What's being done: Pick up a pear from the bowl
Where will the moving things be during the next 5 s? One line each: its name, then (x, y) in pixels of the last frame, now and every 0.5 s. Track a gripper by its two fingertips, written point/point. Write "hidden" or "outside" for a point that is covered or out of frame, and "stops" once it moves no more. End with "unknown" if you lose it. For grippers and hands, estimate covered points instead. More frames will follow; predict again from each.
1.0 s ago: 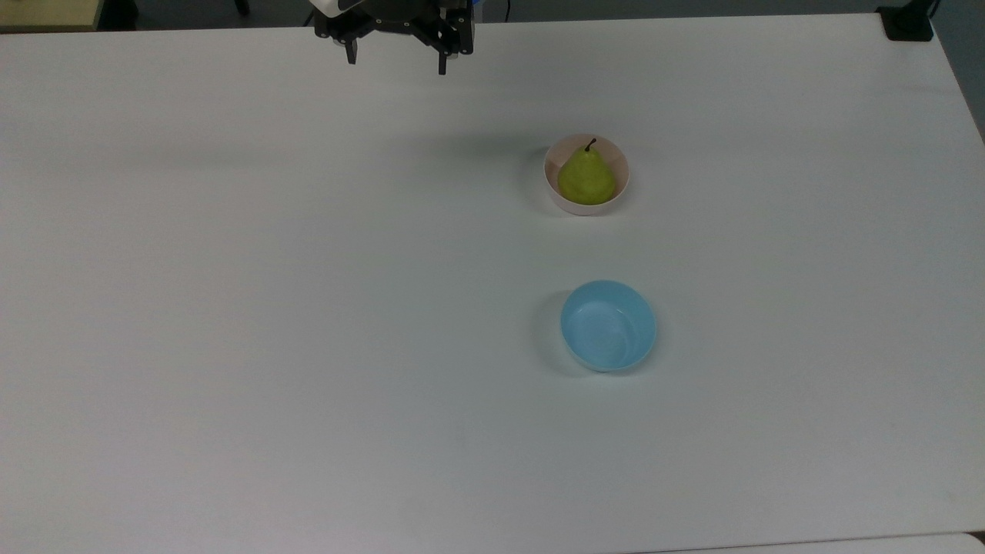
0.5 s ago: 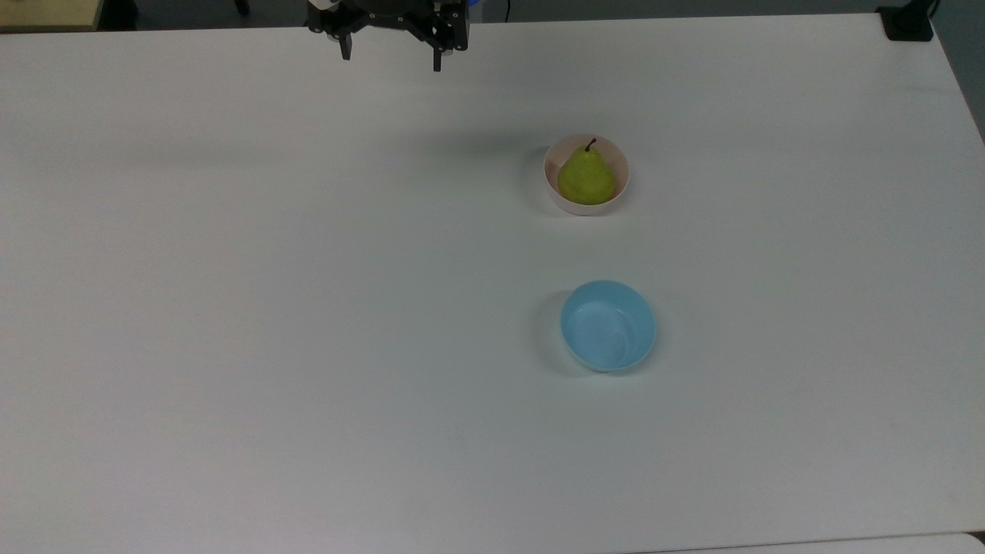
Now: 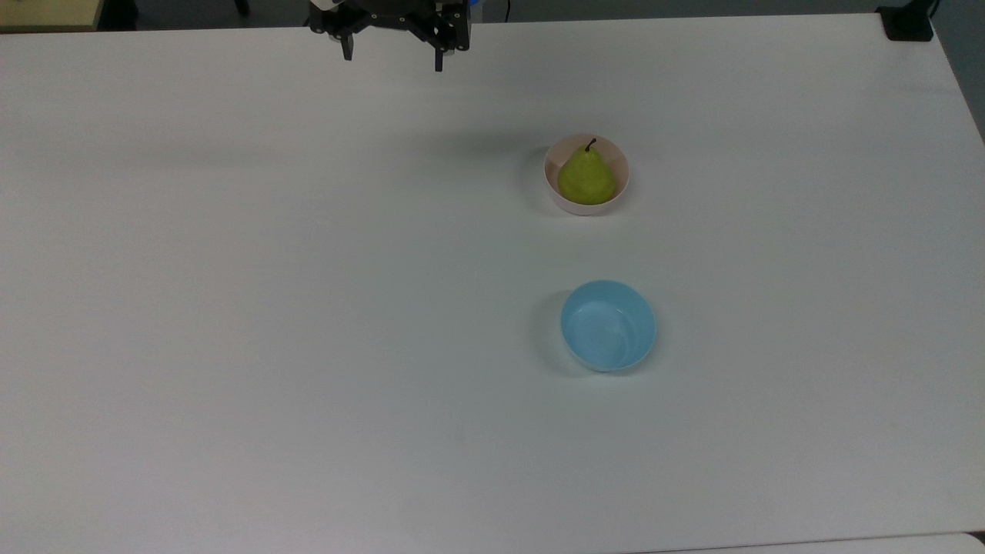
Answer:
green pear: (586, 175) (586, 175) (586, 175) (586, 175) (586, 175) (583, 168) (569, 156) (485, 157) (423, 206) (423, 230) (417, 231)
gripper: (356, 52)/(437, 63) (431, 75)/(509, 76) (531, 124)/(598, 113) (557, 165)/(617, 153) (564, 180)/(619, 168) (564, 181)/(610, 173) (546, 152)/(598, 147) (456, 152)/(513, 153) (396, 198)/(449, 201) (396, 213)/(452, 215) (384, 199)/(453, 205)

